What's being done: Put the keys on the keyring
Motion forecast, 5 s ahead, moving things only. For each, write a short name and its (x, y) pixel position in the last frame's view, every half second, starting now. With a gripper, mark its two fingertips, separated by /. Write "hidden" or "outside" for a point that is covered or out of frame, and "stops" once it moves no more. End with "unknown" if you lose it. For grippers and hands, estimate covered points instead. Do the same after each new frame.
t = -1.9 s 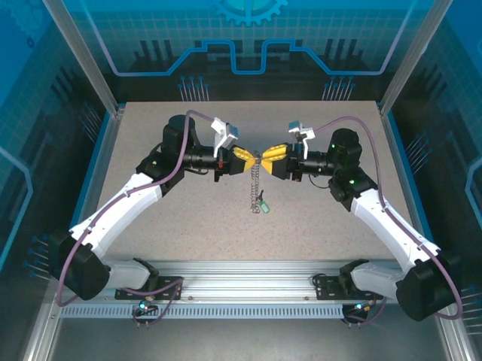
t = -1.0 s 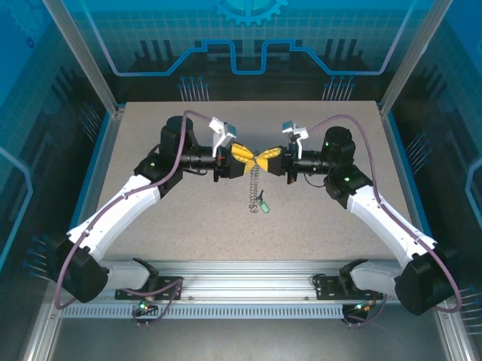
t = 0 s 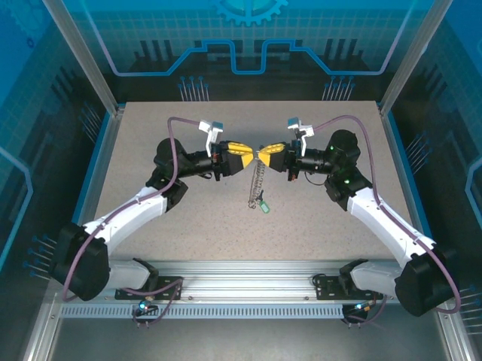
large metal keyring with small rings: (257, 178) (256, 178) (255, 178) (258, 177) (253, 178) (245, 185) (241, 186) (239, 187) stops
robot's left gripper: (252, 151)/(252, 156) (256, 152)/(256, 155) (257, 153)/(257, 155) (258, 153)/(258, 153) (250, 160)/(250, 161) (241, 167)/(242, 168) (237, 168)/(237, 168) stops
robot's right gripper: (260, 154)/(260, 154) (261, 153)/(261, 153) (260, 153)/(261, 152) (267, 156)/(271, 147) (278, 181)/(287, 178) (261, 201)/(271, 199) (259, 206)/(267, 204) (269, 207)/(272, 207) (263, 204)/(273, 201) (261, 208)/(268, 205) (263, 210)/(268, 207)

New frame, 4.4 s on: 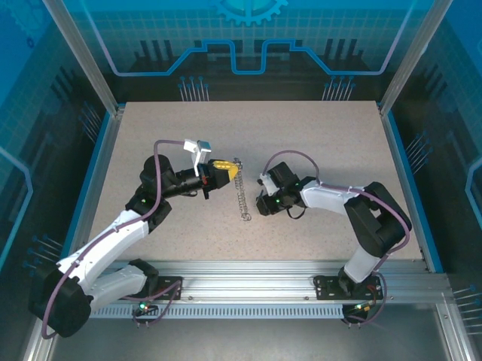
robot's right gripper: (261, 209)/(268, 205) (262, 210)/(269, 207) (271, 208)/(275, 206) (268, 205)/(277, 201) (263, 206)/(273, 201) (258, 210)/(267, 204) (253, 202)/(259, 198) (256, 196)/(263, 192) (261, 195)/(268, 192) (258, 198)/(263, 196) (259, 199)/(264, 199)

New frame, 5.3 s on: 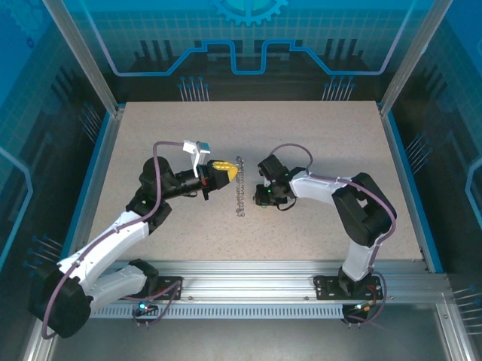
large metal keyring with small rings: (240, 187) (239, 187) (239, 188) (239, 188) (238, 187) (238, 188) (239, 189) (240, 188) (245, 188) (248, 190) (249, 191)
key with green tag: (261, 201) (261, 200) (261, 200) (260, 199) (259, 197) (264, 192) (273, 188) (279, 183) (275, 178) (268, 177) (259, 177)
robot's left gripper: (236, 168)/(236, 169) (236, 168)/(236, 169) (236, 168)/(236, 169) (236, 168)/(237, 168) (237, 168)/(237, 168) (237, 168)/(237, 168) (238, 168)/(238, 169) (238, 169)/(238, 169) (242, 172)/(242, 173) (247, 171)/(248, 171) (248, 172)/(249, 173)
robot's right gripper: (259, 201)/(264, 201) (257, 201)/(262, 201) (257, 200)/(262, 200) (256, 200)/(262, 200) (256, 198)/(258, 198) (263, 191)/(263, 191) (271, 185)/(272, 185) (276, 179)/(276, 179) (278, 172)/(278, 172) (267, 172)/(268, 172) (260, 172)/(260, 172)

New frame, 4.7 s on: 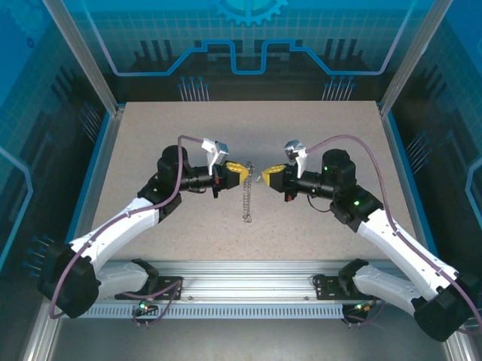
large metal keyring with small rings: (247, 192) (251, 190) (251, 192) (250, 193) (249, 190) (249, 187) (252, 187) (257, 183) stops
key with green tag: (264, 178) (256, 176) (254, 178) (255, 178) (255, 176) (252, 177) (255, 174) stops
robot's left gripper: (248, 172)/(248, 172) (249, 173)/(249, 173) (250, 174)/(250, 175) (250, 174)/(250, 174) (249, 172)/(249, 173) (249, 169)/(249, 169) (249, 165)/(249, 165) (253, 163)/(253, 163) (254, 160)/(254, 161) stops
robot's right gripper: (264, 174)/(264, 173) (257, 172)/(258, 172) (255, 170)/(255, 170) (256, 170)/(256, 169) (259, 171)/(260, 171) (256, 174)/(256, 173) (272, 171)/(273, 169) (267, 162)/(272, 157) (258, 163)/(262, 158) stops

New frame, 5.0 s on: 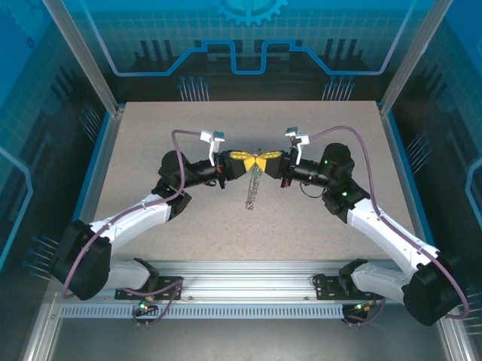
large metal keyring with small rings: (255, 180) (256, 176) (252, 177) (257, 180) (257, 183) (256, 181) (255, 178) (252, 177) (248, 176) stops
robot's left gripper: (254, 159)/(255, 160) (245, 157)/(248, 166) (245, 150)/(249, 160) (251, 153)/(253, 161) (253, 157)/(254, 163) (254, 158)/(254, 158) (254, 154)/(254, 154) stops
robot's right gripper: (258, 159)/(258, 159) (265, 152)/(265, 152) (260, 159)/(260, 158) (259, 162)/(259, 162) (258, 162)/(258, 162) (258, 161)/(258, 159) (261, 164)/(262, 161) (259, 160)/(260, 157) (257, 163)/(257, 162) (249, 168)/(249, 168) (253, 170)/(255, 166)

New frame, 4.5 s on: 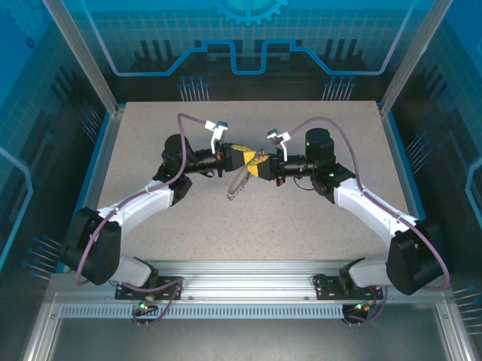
large metal keyring with small rings: (243, 175) (246, 174) (248, 173) (251, 172) (257, 171) (258, 171) (258, 173) (261, 175) (259, 181) stops
key with green tag: (252, 165) (255, 163) (257, 162) (259, 160) (261, 161) (261, 161) (261, 161) (264, 165) (261, 171) stops
robot's left gripper: (254, 153)/(254, 154) (252, 151)/(252, 151) (251, 145)/(251, 145) (253, 146)/(253, 146) (254, 147)/(254, 147) (254, 147)/(254, 147) (255, 148)/(255, 149) (249, 143)/(252, 150) (251, 154)/(253, 162) (254, 158)/(255, 164) (256, 158)/(257, 161)
robot's right gripper: (249, 168)/(249, 168) (253, 170)/(255, 166) (271, 157)/(274, 153) (264, 148)/(268, 145) (259, 147)/(262, 144) (258, 147)/(260, 145) (260, 148)/(260, 148) (263, 149)/(263, 148) (261, 157)/(261, 156) stops

